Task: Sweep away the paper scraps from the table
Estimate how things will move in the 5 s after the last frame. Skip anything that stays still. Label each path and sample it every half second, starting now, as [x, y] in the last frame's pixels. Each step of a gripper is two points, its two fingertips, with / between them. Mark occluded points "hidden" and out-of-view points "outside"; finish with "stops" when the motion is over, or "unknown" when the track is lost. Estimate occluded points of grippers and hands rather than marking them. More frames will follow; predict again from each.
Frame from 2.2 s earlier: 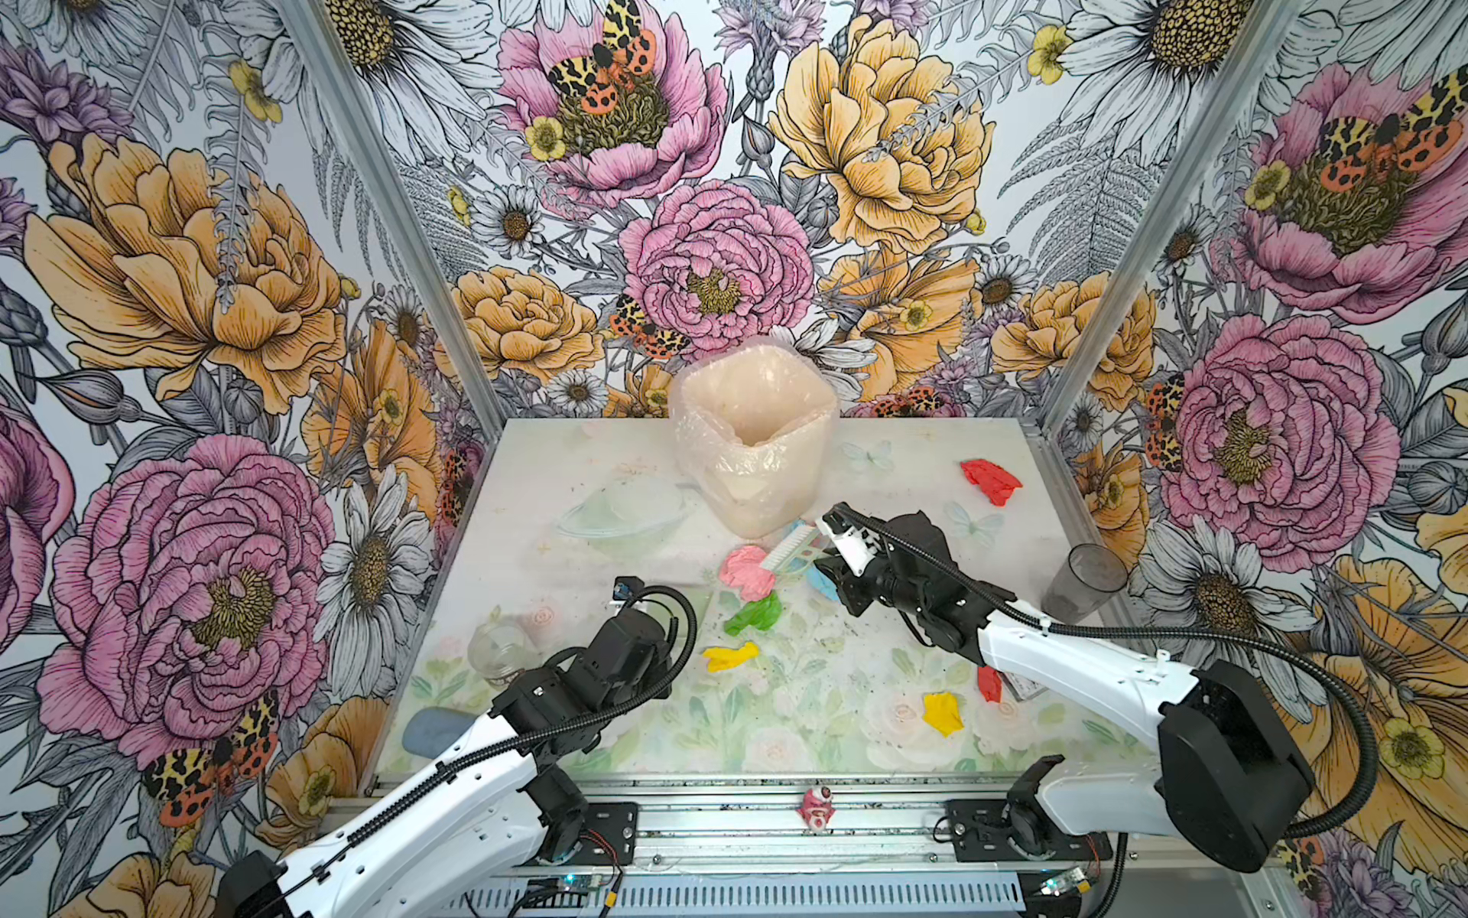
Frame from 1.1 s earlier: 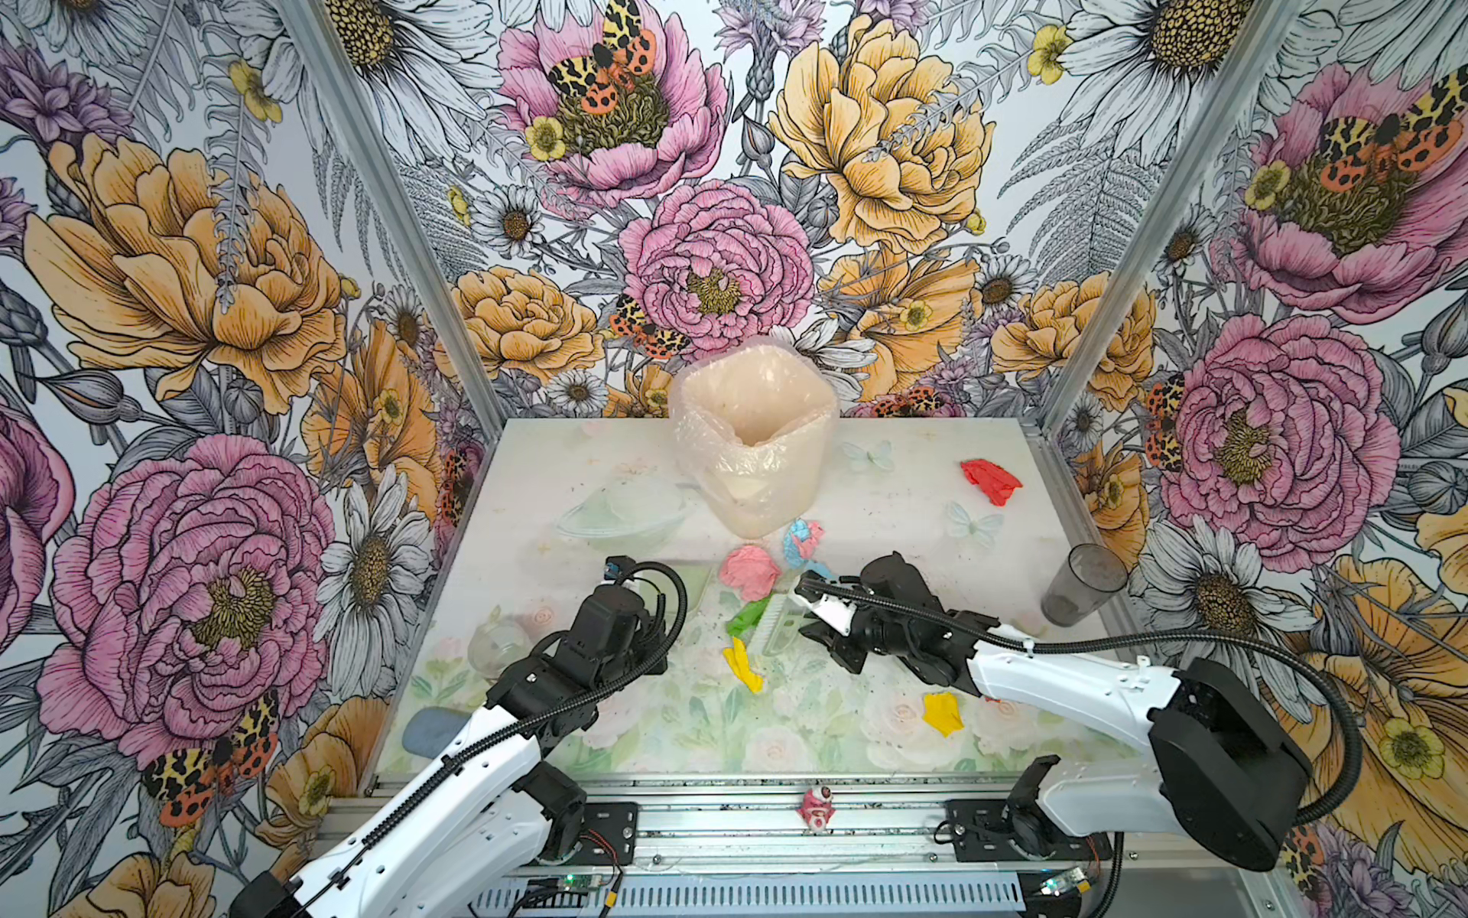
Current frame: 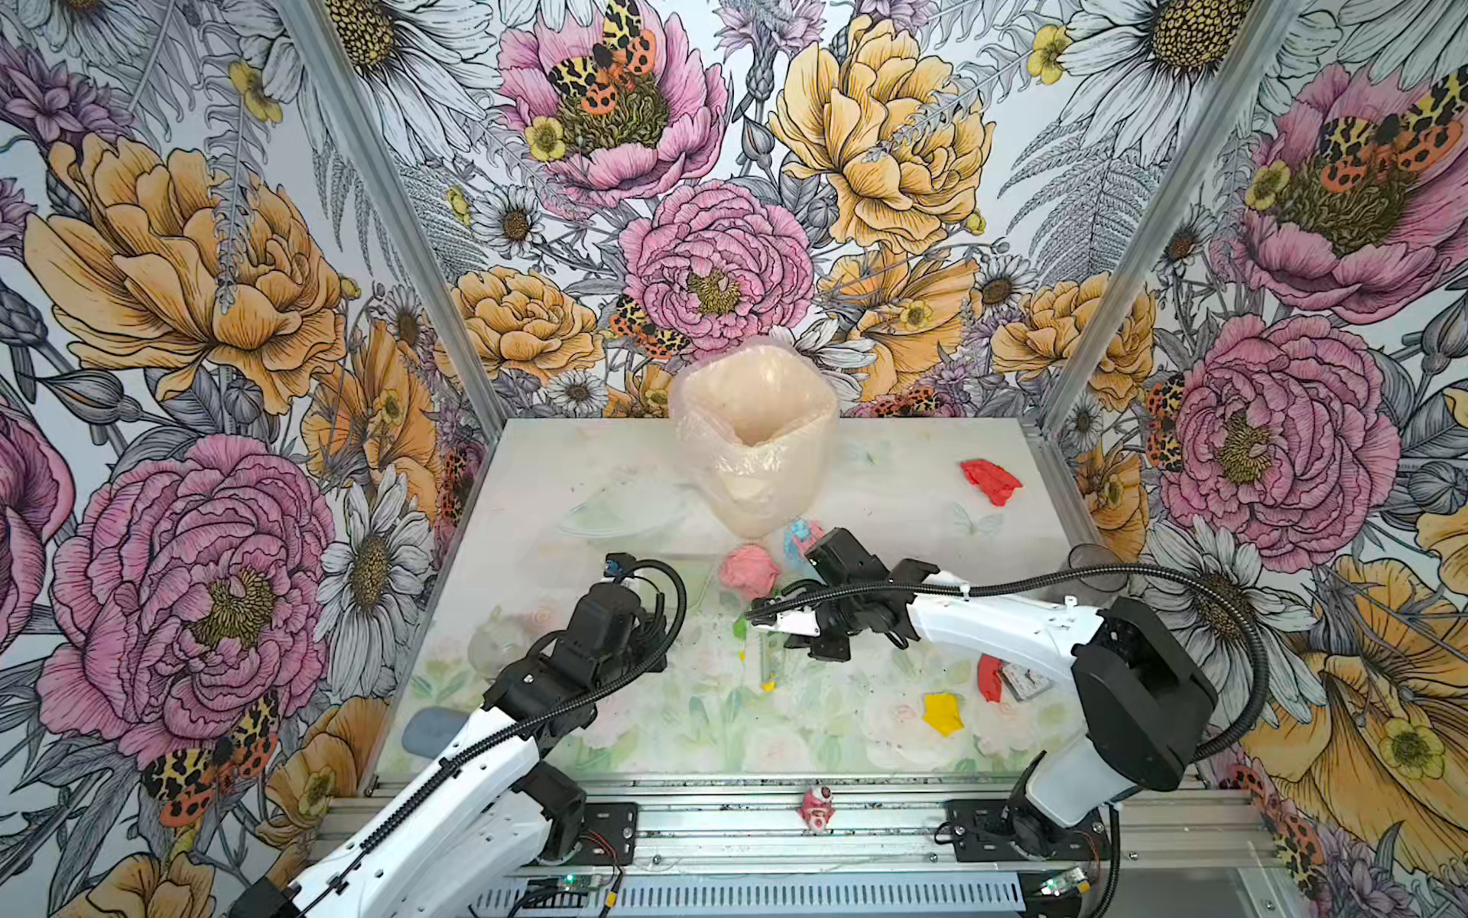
pale green dustpan: [661, 594] [661, 594] [661, 593] [661, 591] [665, 588] [685, 580] [701, 587] [718, 593] [731, 600] stops
pale green hand brush: [759, 649] [821, 608] [812, 593] [803, 579] [806, 561] [850, 538] [856, 541] [862, 544] [860, 553] [827, 586] [815, 605]
pink paper ball: [748, 569] [748, 569] [764, 568] [781, 568] [800, 567] [823, 569] stops
green paper scrap: [757, 620] [837, 555] hidden hidden hidden [862, 567] stops
long yellow paper scrap: [762, 670] [828, 624] stops
blue paper scrap: [796, 551] [796, 549] hidden hidden hidden [874, 574] [874, 574] [874, 574] [874, 574] hidden hidden
robot's left gripper: [651, 621]/[662, 621] [651, 621]/[662, 621] [651, 620]/[662, 620] [650, 618]/[661, 618] [653, 617]/[664, 617] [672, 614]/[683, 615] [690, 604]/[701, 607] [709, 609]/[719, 613] [710, 635]/[720, 638] [703, 644]/[713, 646] [700, 643]/[710, 646]
robot's right gripper: [789, 643]/[789, 631] [852, 605]/[853, 593] [786, 583]/[788, 572] [770, 576]/[773, 567] [843, 575]/[848, 566] [871, 559]/[879, 551] [896, 554]/[906, 552] [917, 574]/[929, 575] [871, 562]/[881, 563] [845, 588]/[853, 589] [833, 619]/[842, 621]

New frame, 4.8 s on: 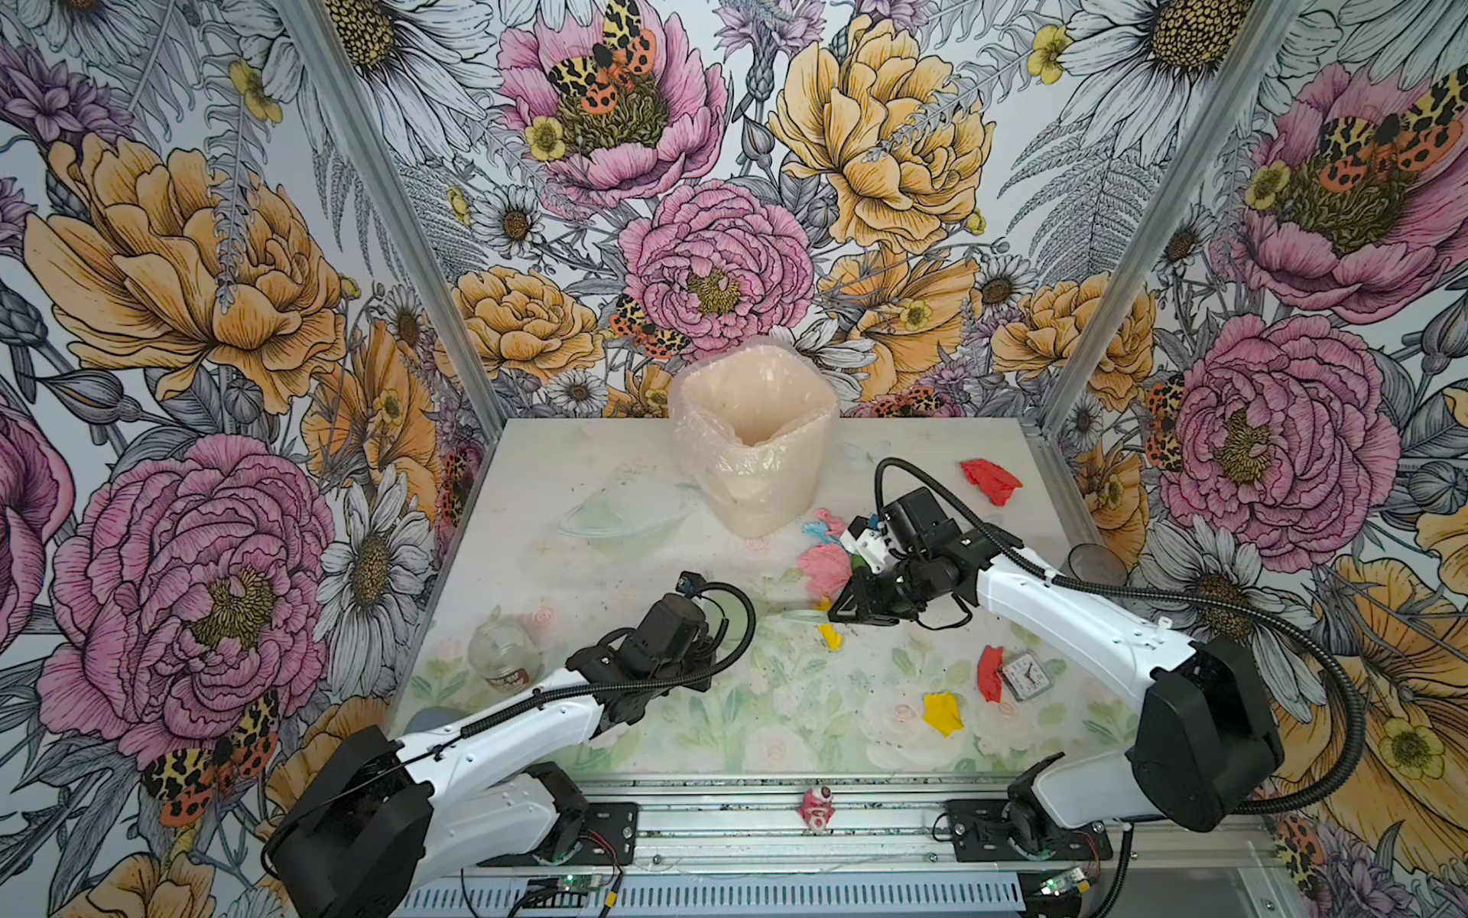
pale green dustpan: [727, 610] [727, 610] [742, 616] [757, 622] [768, 627] [764, 623] [757, 614] [760, 588] [764, 536] [752, 482] [735, 420]
pale green hand brush: [807, 606] [826, 604] [822, 584] [818, 564] [807, 556] [786, 577] [803, 559] [847, 522] [883, 498] [890, 486] [891, 487]
pink paper ball: [823, 569] [826, 565] [820, 569] [814, 573] [803, 584] [776, 609] [766, 607] [767, 581] [766, 532] [751, 480] [734, 418]
long yellow paper scrap: [828, 624] [833, 597] [841, 596] [849, 595] stops
robot's left gripper: [701, 644]/[711, 647] [700, 644]/[711, 646] [712, 655]/[722, 659] [729, 655]/[738, 660] [740, 657]/[749, 662] [742, 653]/[751, 658] [735, 642]/[744, 647] [739, 626]/[749, 631] [734, 575]/[745, 581] [721, 530]/[733, 535] [698, 458]/[711, 463]
robot's right gripper: [833, 615]/[841, 617] [853, 610]/[863, 612] [903, 561]/[913, 563] [863, 543]/[873, 544] [831, 564]/[840, 565] [806, 594]/[815, 595] [816, 566]/[824, 568] [874, 520]/[883, 522] [906, 509]/[915, 511] [915, 493]/[924, 495] [913, 494]/[923, 496]

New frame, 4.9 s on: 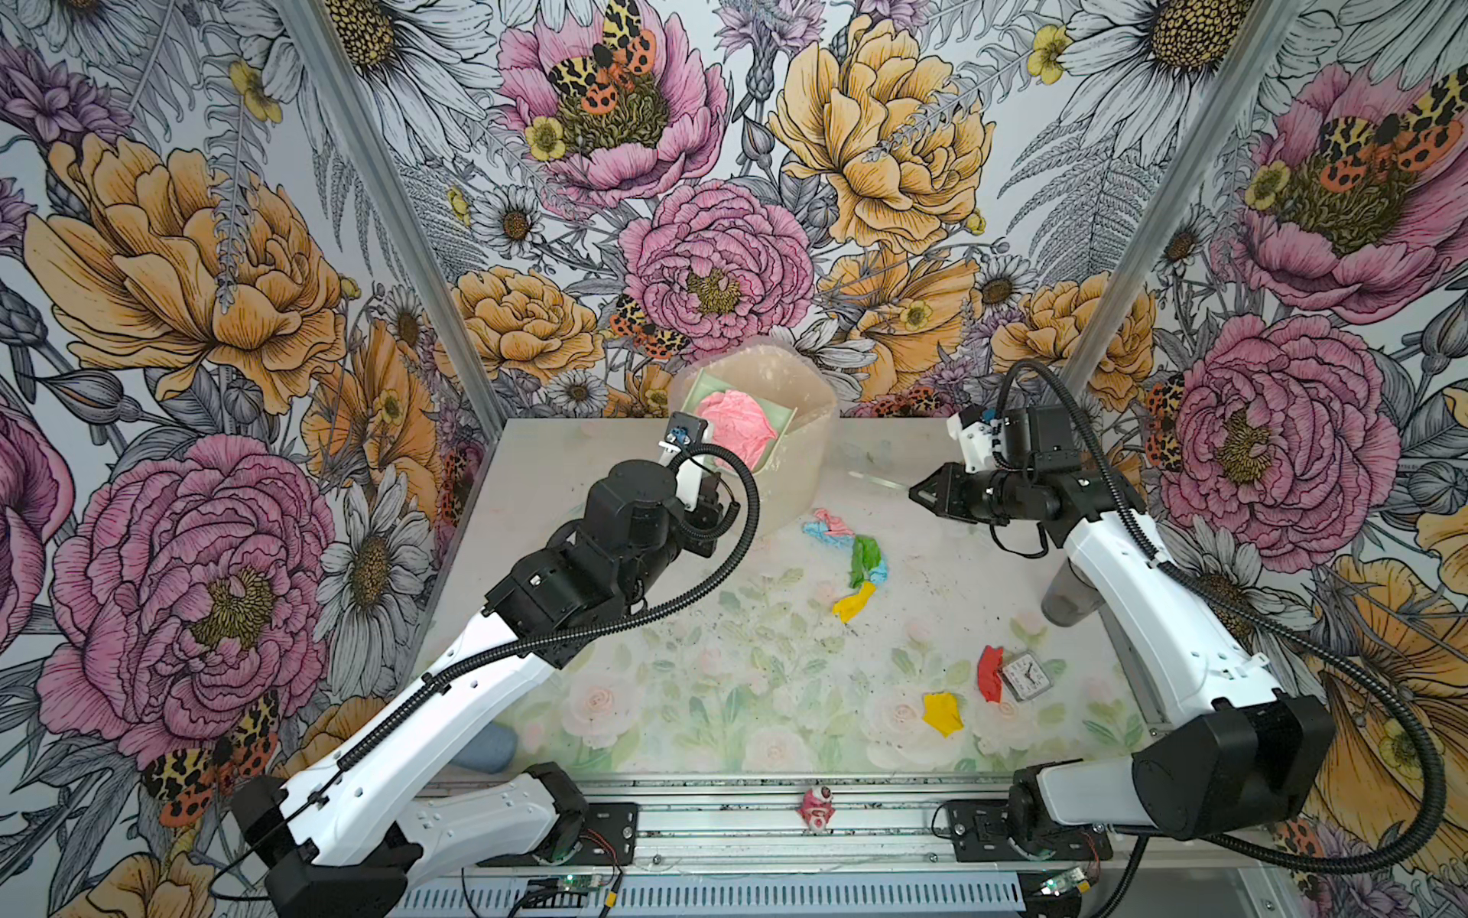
pale green dustpan: [734, 427] [738, 394] [752, 381] [764, 367] [756, 358] [748, 349] [741, 343] [733, 338] [728, 321] [755, 328] [809, 446]
pale green hand brush: [890, 484] [894, 500] [899, 511] [908, 514] [912, 516] [915, 519] [918, 515] [921, 512] [930, 510] [939, 515] [953, 543]
pink paper ball: [734, 425] [734, 392] hidden hidden hidden hidden hidden hidden hidden hidden hidden
robot's left gripper: [703, 472]/[716, 477] [701, 432]/[713, 437] [723, 395]/[733, 400] [727, 384]/[735, 391] [724, 389]/[731, 398] [709, 380]/[714, 390] [706, 369]/[710, 380] [706, 366]/[709, 377] [700, 350]/[705, 360] [716, 367]/[726, 375] [776, 478]/[785, 485]
robot's right gripper: [913, 493]/[923, 495] [914, 505]/[923, 507] [919, 524]/[928, 526] [928, 526]/[938, 528] [929, 527]/[939, 528] [936, 527]/[946, 527] [937, 525]/[948, 525] [942, 522]/[952, 522] [948, 519]/[959, 520] [956, 524]/[968, 525] [968, 547]/[980, 550]

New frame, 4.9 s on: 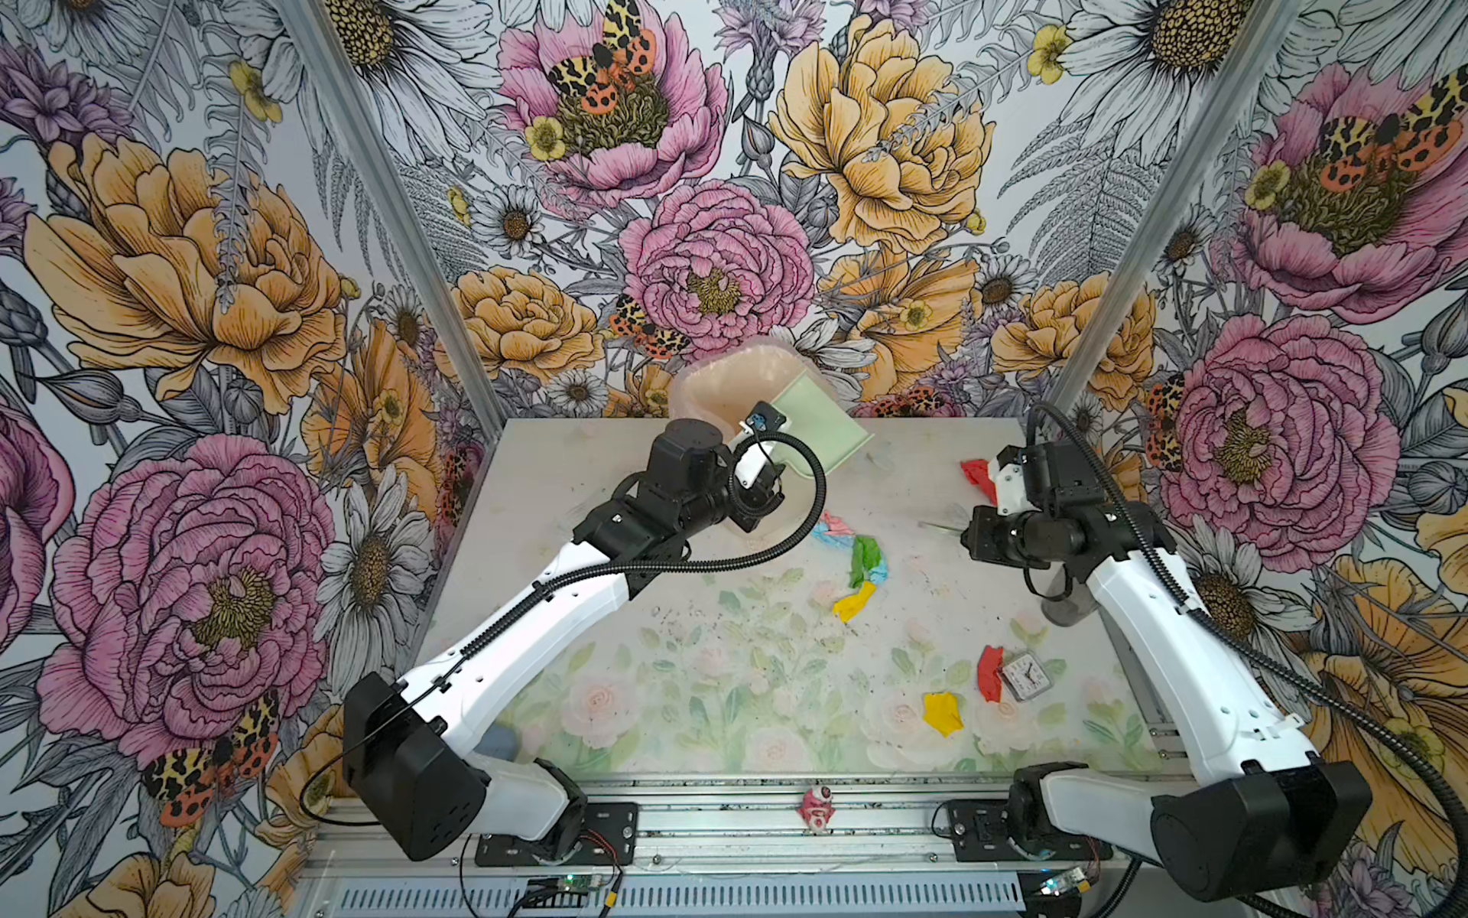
pale green dustpan: [810, 429] [807, 512] stops
pale green hand brush: [952, 528] [957, 601] [950, 686] [950, 705] [922, 615] [970, 643] [971, 669] [964, 663] [965, 664] [965, 658] [970, 640]
yellow paper wad: [943, 711] [943, 711] [943, 711] [938, 709] [904, 629] [901, 627] [901, 627] [901, 627] [901, 627] [898, 622] [890, 610]
robot's left gripper: [771, 459]/[780, 467] [775, 536]/[784, 542] [775, 539]/[783, 546] [775, 540]/[783, 547] stops
robot's right gripper: [966, 539]/[978, 541] [969, 605]/[981, 607] [963, 682]/[976, 681] [958, 695]/[971, 693] [923, 613]/[935, 611] [986, 654]/[1000, 653] [976, 664]/[989, 663] [963, 657]/[975, 656] [970, 658]/[983, 657] [957, 645]/[969, 644] [929, 601]/[940, 600]

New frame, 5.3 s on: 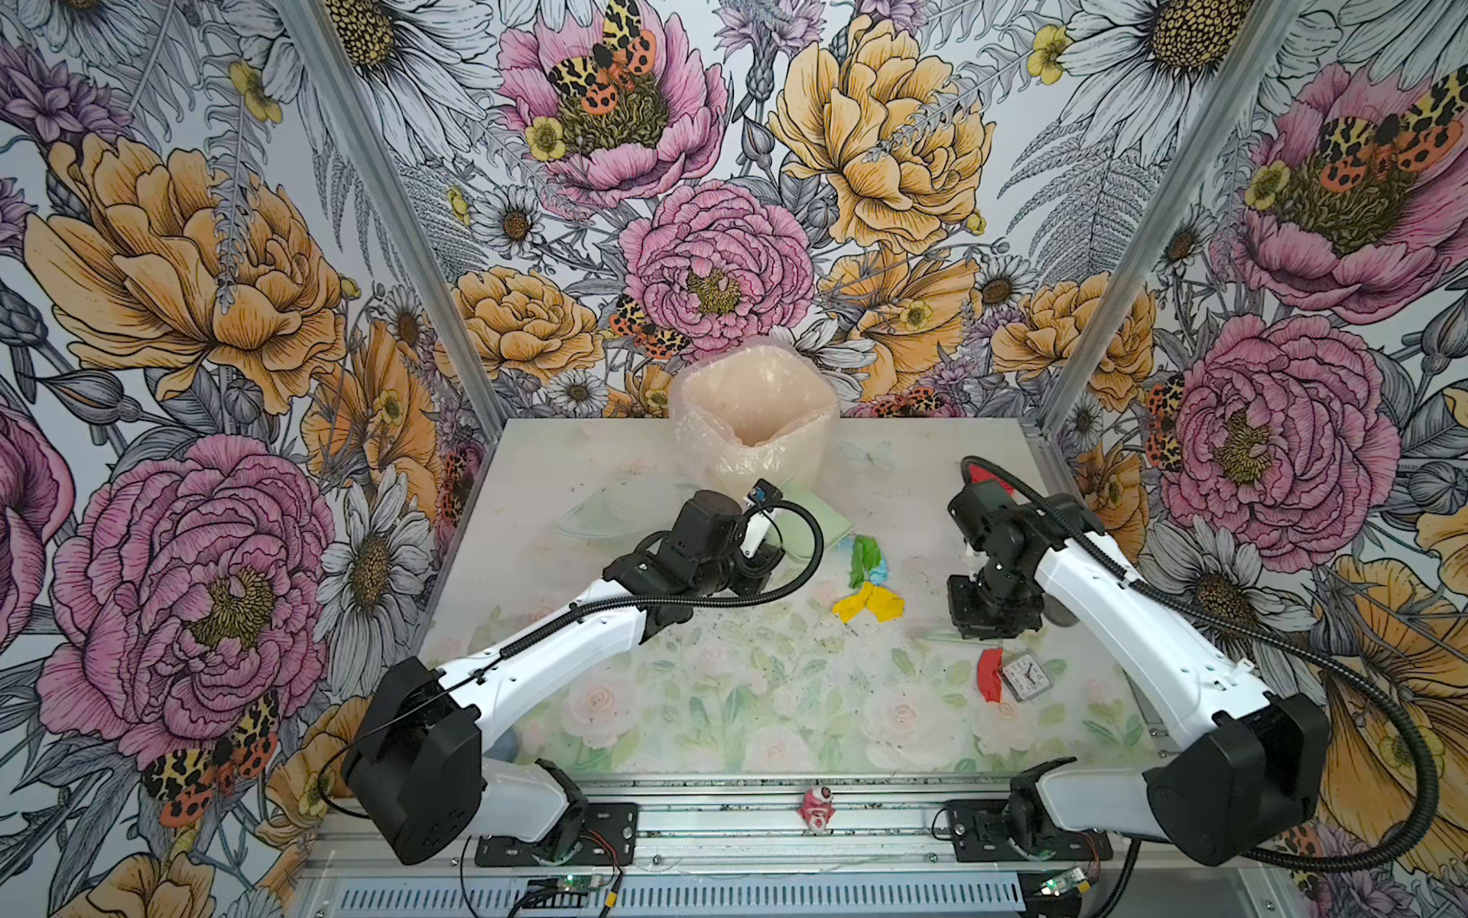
pale green dustpan: [803, 521] [796, 514] [796, 514] [800, 523] [801, 533] [792, 546] [790, 551] [794, 553] [795, 557] [795, 567] [794, 586]
pale green hand brush: [973, 629] [966, 672] [936, 608] [964, 548] [989, 492] [987, 474] [978, 470] [967, 487] [980, 489] [984, 490] [961, 500]
small red paper scrap: [991, 672] [984, 672] [957, 622] [947, 597] [938, 576] stops
large red paper scrap: [989, 480] [989, 480] [989, 480] [989, 480] [989, 480] [988, 480] [986, 482] hidden hidden [966, 501] [955, 510]
robot's left gripper: [768, 546]/[777, 553] [765, 541]/[774, 547] [765, 541]/[774, 547] [767, 545]/[775, 551] [769, 554]/[778, 561] [762, 567]/[771, 573] [763, 568]/[771, 574] [764, 573]/[772, 579] [764, 577]/[773, 583] [770, 583]/[778, 589] [767, 599]/[775, 605]
robot's right gripper: [969, 634]/[982, 634] [968, 665]/[982, 667] [941, 592]/[953, 593] [961, 540]/[973, 542] [1001, 482]/[1012, 487] [1005, 453]/[1014, 459] [988, 462]/[997, 467] [971, 484]/[980, 489] [951, 488]/[961, 493] [1004, 468]/[1014, 473] [966, 492]/[976, 496]

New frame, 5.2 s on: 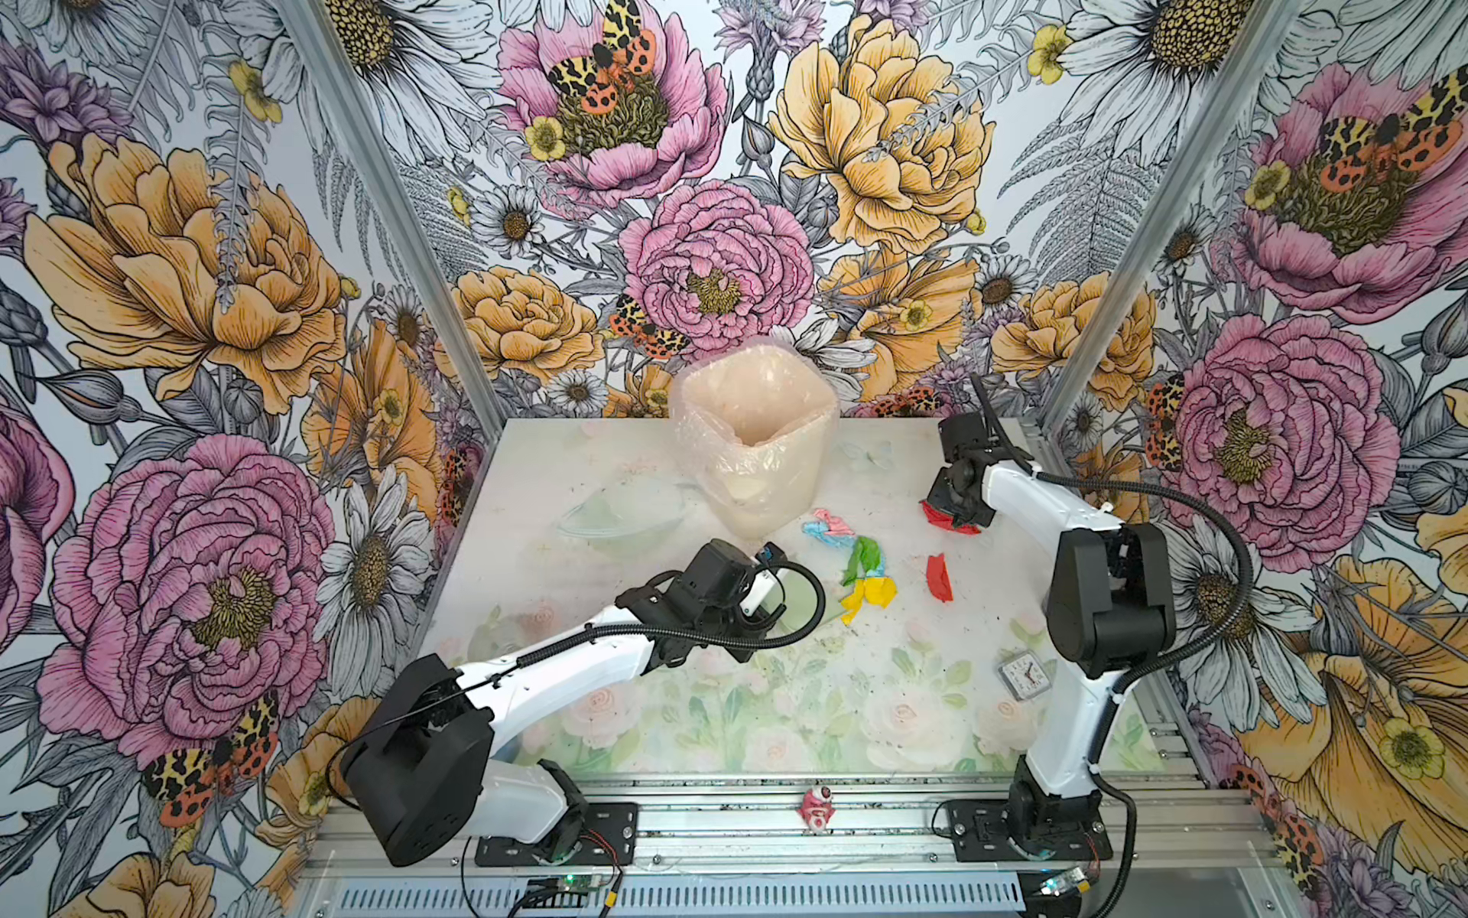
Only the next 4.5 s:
pale green dustpan: [794, 594] [791, 604] [798, 631] stops
pale green hand brush: [950, 505] [963, 509] [959, 576] [929, 588] [886, 607] [870, 612] [872, 583] [866, 589] [883, 596] [899, 604]
green paper scrap: [862, 558] [862, 558] [862, 558] [859, 558] [845, 560] [821, 566] stops
long yellow paper scrap: [856, 599] [853, 599] [853, 599] [847, 599] [825, 597] [813, 612] [810, 617] [807, 621] [803, 630] [798, 638]
yellow paper wad: [878, 590] [878, 590] [878, 590] [871, 591] [844, 596] [823, 612] [819, 617] [819, 622] [819, 633] [819, 643]
blue paper scrap: [872, 569] [872, 569] [872, 569] [869, 570] [859, 571] [841, 576] stops
small red paper scrap: [938, 576] [938, 576] [938, 578] [912, 588] [868, 609] [845, 619] [842, 618] [844, 621] [847, 629] [851, 636]
robot's left gripper: [764, 617]/[771, 624] [763, 630]/[770, 637] [773, 660]/[781, 667] stops
robot's right gripper: [954, 505]/[964, 509] [965, 498]/[976, 502] [960, 569]/[971, 574] [931, 586]/[942, 590] [888, 604]/[899, 607] [868, 616]/[879, 619] [867, 583]/[878, 585] [847, 607]/[858, 607] [852, 621]/[862, 620] [904, 601]/[916, 602]

